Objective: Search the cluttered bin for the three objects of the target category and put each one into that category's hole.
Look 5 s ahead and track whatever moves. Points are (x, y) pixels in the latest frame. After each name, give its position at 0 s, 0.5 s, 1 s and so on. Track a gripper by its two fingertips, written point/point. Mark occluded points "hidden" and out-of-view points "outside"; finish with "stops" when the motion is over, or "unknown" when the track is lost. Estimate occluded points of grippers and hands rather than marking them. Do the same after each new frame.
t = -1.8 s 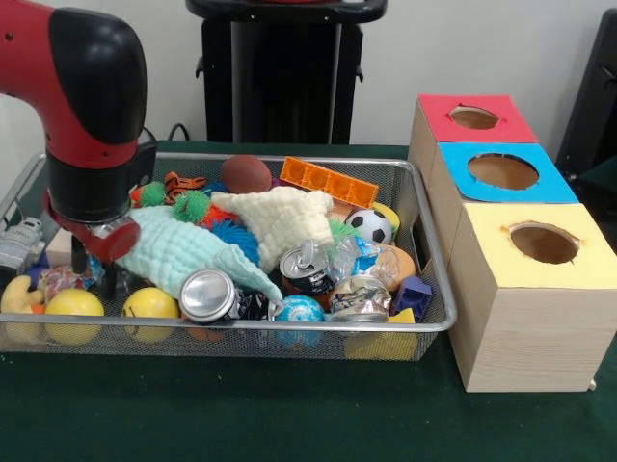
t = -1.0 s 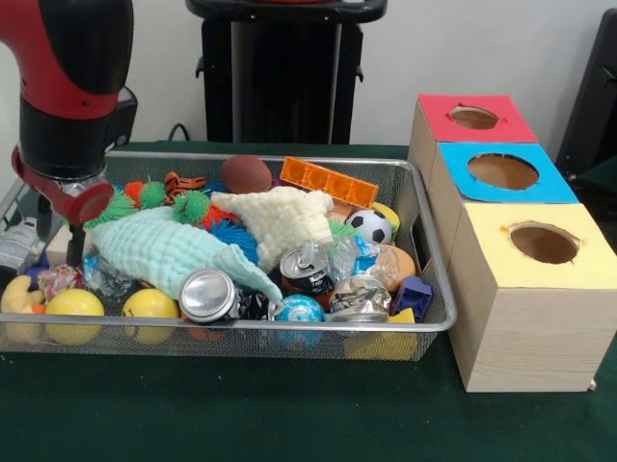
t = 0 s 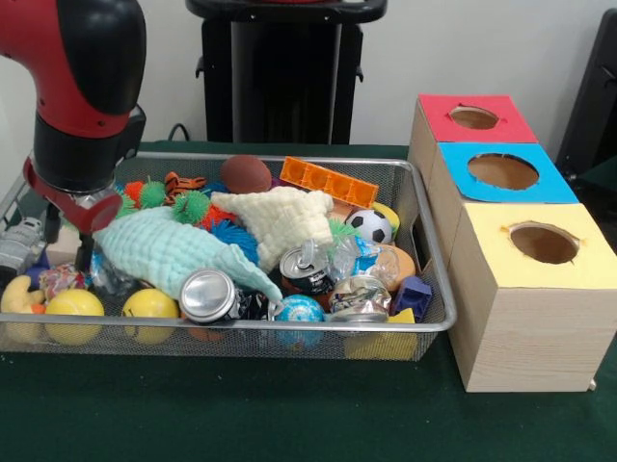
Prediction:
gripper: (72, 264)/(49, 244) (74, 271)/(50, 251) (72, 272)/(48, 252) (67, 278)/(43, 258) (64, 283)/(40, 263) (64, 285)/(40, 265) (63, 289)/(38, 269) (54, 294)/(29, 274) (52, 303)/(30, 286) (40, 304)/(39, 303) (42, 301)/(41, 300)

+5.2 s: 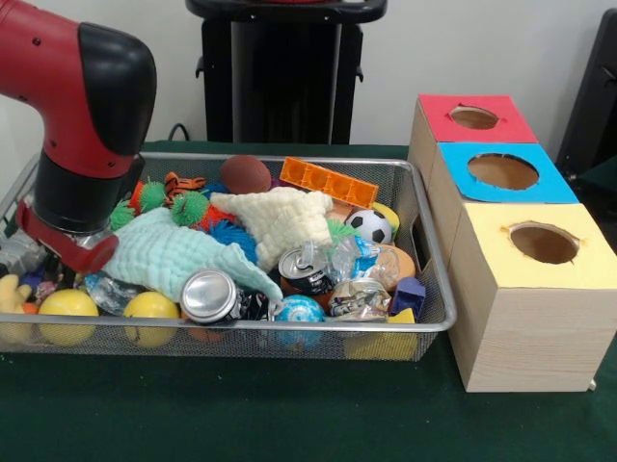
crumpled colorful wrapper: (62, 289) (77, 280) (79, 254) (94, 215) (142, 187) (200, 207) (255, 225) (312, 231) (376, 219) (448, 206) (468, 215)
yellow tennis ball: (68, 318) (76, 316) (78, 298) (66, 301) stops
gripper: (47, 299)/(46, 298) (63, 288)/(62, 287) (65, 256)/(64, 255) (77, 220)/(76, 219) (124, 193)/(123, 192) (185, 214)/(184, 213) (238, 236)/(237, 235) (294, 238)/(293, 237) (348, 227)/(346, 227) (424, 213)/(423, 212) (446, 219)/(444, 219)

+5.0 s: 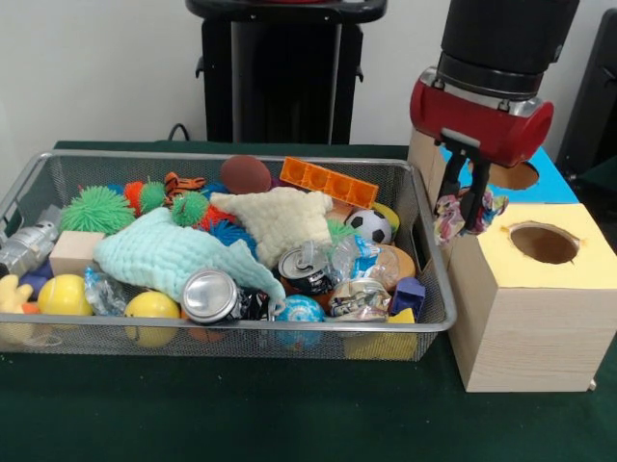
crumpled colorful wrapper: (468, 215) (462, 223) (460, 230) (469, 237) (488, 239) (496, 240) (503, 240) (525, 238) (544, 239) (545, 247) (545, 251)
gripper: (446, 219)/(444, 219) (436, 227)/(434, 226) (439, 235)/(438, 234) (451, 242)/(450, 242) (476, 242)/(475, 242) (478, 243)/(476, 243) (483, 245)/(482, 244) (506, 243)/(505, 242) (527, 242)/(526, 242) (522, 253)/(521, 252) (516, 263)/(515, 262)

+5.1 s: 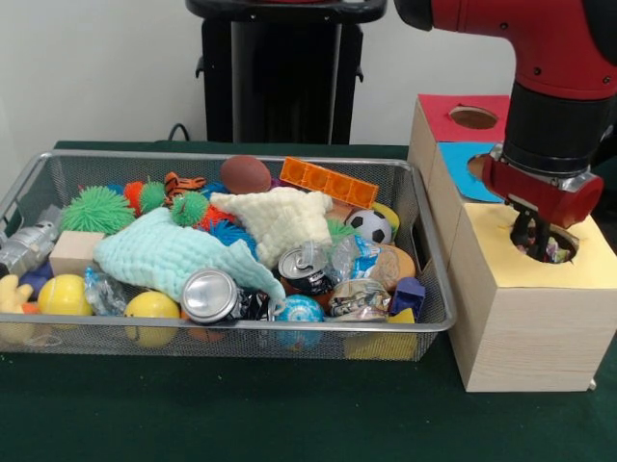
wooden sorting box with three holes: (512, 243) (511, 243) (509, 242) (509, 242) (509, 242) (511, 243) (511, 243) (510, 230) (509, 219) (509, 215) (508, 221)
gripper: (516, 263)/(515, 263) (512, 270)/(511, 269) (535, 283)/(505, 268) (535, 283)/(506, 268) (535, 283)/(506, 268) (512, 270)/(512, 270) (514, 254)/(514, 254) (511, 213)/(511, 213) (501, 180)/(501, 180) (503, 180)/(503, 180) (510, 190)/(503, 187)

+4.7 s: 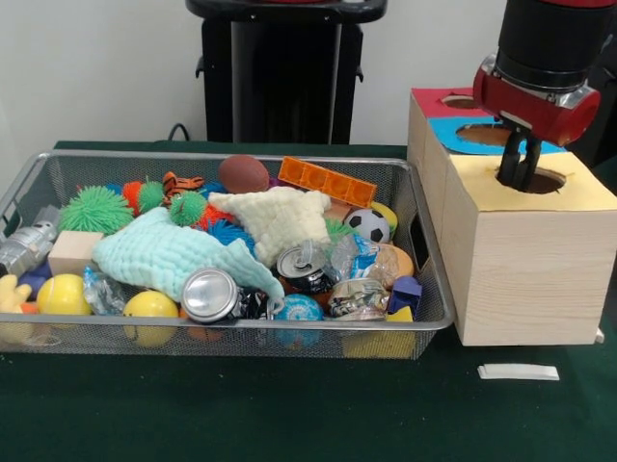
wooden sorting box with three holes: (509, 216) (508, 224) (505, 243) stops
gripper: (503, 182)/(503, 182) (509, 205)/(502, 201) (499, 269)/(496, 267) (484, 296)/(484, 296) (484, 297)/(484, 297) (491, 291)/(491, 291) (502, 256)/(502, 256) (534, 207)/(534, 207) (562, 170)/(562, 170) (557, 164)/(557, 164) (503, 178)/(503, 178)

